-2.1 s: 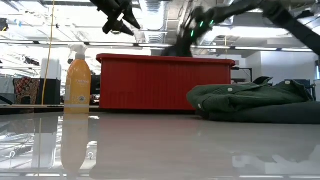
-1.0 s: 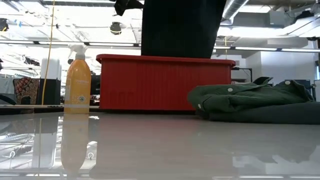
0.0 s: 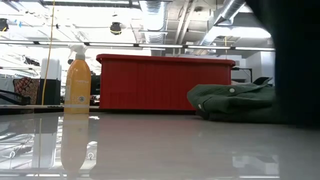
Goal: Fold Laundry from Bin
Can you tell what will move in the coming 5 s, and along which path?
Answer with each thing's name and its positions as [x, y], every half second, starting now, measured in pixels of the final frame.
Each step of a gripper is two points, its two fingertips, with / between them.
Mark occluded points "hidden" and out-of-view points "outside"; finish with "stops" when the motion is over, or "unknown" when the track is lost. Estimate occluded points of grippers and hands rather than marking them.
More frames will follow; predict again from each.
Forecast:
dark blue jeans: [298, 57] [165, 85] [160, 87] [160, 90] [160, 91] [160, 92] [173, 78] [173, 75] [160, 83] [147, 91] [140, 98]
robot's left gripper: outside outside outside outside [163, 5]/outside [163, 28]/[163, 20] outside outside outside outside outside
robot's right gripper: outside outside/[171, 0] outside/[145, 26] outside outside outside outside outside/[186, 0] outside outside outside

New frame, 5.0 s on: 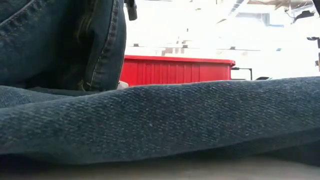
dark blue jeans: [140, 98] [140, 99] [140, 100] [141, 101] [143, 106] [146, 111] [150, 116] [147, 120] stops
robot's left gripper: outside outside outside outside outside outside outside outside outside [56, 29]/[59, 21] [56, 56]/[61, 50]
robot's right gripper: outside outside outside outside outside/[114, 19] [143, 63]/[147, 77] [238, 138]/[231, 133] outside [305, 94]/[303, 98] [290, 86]/[289, 92] [287, 82]/[286, 89]

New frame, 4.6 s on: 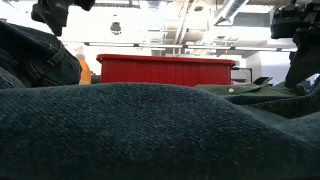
dark blue jeans: [147, 120] [147, 121] [147, 121] [151, 123] [156, 120] [160, 115] [160, 115] [159, 114] [157, 112] [156, 111] [152, 107]
robot's left gripper: [59, 34]/[63, 26] [58, 59]/[63, 53] [48, 55]/[48, 54] [2, 50]/[2, 50] outside [11, 83]/[11, 84] [82, 43]/[77, 38] [114, 94]/[109, 96] [109, 115]/[103, 116] [93, 79]/[93, 79] [75, 15]/[74, 15]
robot's right gripper: [289, 84]/[288, 91] [285, 81]/[284, 89] [255, 55]/[253, 66] [186, 93]/[187, 98] [267, 147]/[269, 143] [273, 75]/[274, 81] [216, 28]/[220, 39] [218, 14]/[220, 29] [225, 25]/[228, 42] [232, 15]/[231, 29] [232, 56]/[236, 60]

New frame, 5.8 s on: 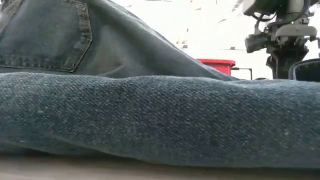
dark blue jeans: [145, 98] [145, 98] [151, 94] [154, 87] [158, 87] [164, 90] [167, 95] [166, 101] [165, 106] [165, 116] [175, 100]
robot's left gripper: outside outside [62, 9]/[62, 9] [76, 17]/[76, 17] [33, 8]/[33, 8] outside outside outside [14, 59]/[6, 54] outside outside
robot's right gripper: [280, 91]/[278, 94] [275, 101]/[273, 103] [266, 49]/[266, 49] [265, 23]/[265, 23] outside outside outside outside [298, 76]/[293, 80] [246, 145]/[247, 140] [286, 40]/[284, 49]

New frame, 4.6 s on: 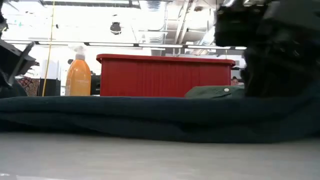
dark blue jeans: [165, 118] [177, 96] [181, 91] [178, 100] [178, 100] [178, 95] [178, 94] [178, 95] [176, 98] [175, 101] [175, 102]
robot's left gripper: outside outside outside outside outside outside outside outside outside [45, 64]/[40, 63] [141, 93]/[140, 93]
robot's right gripper: [238, 135]/[238, 131] [279, 37]/[284, 44] [308, 48]/[312, 52] outside outside outside outside outside outside outside outside

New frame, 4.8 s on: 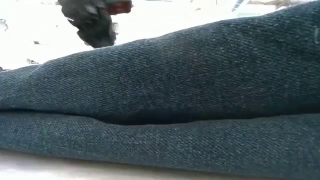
dark blue jeans: [175, 102] [175, 102] [175, 102] [175, 102] [176, 102] [182, 98] [187, 95] [181, 97] [178, 100] stops
robot's left gripper: [124, 71]/[122, 69] [145, 121]/[139, 120] [130, 141]/[124, 142] [130, 141]/[124, 142] [130, 140]/[125, 142] [106, 133]/[105, 134] [79, 116]/[78, 116] [40, 118]/[40, 118] [37, 117]/[36, 118] stops
robot's right gripper: outside outside outside outside outside outside outside outside outside [293, 108]/[315, 112] [301, 127]/[313, 131]

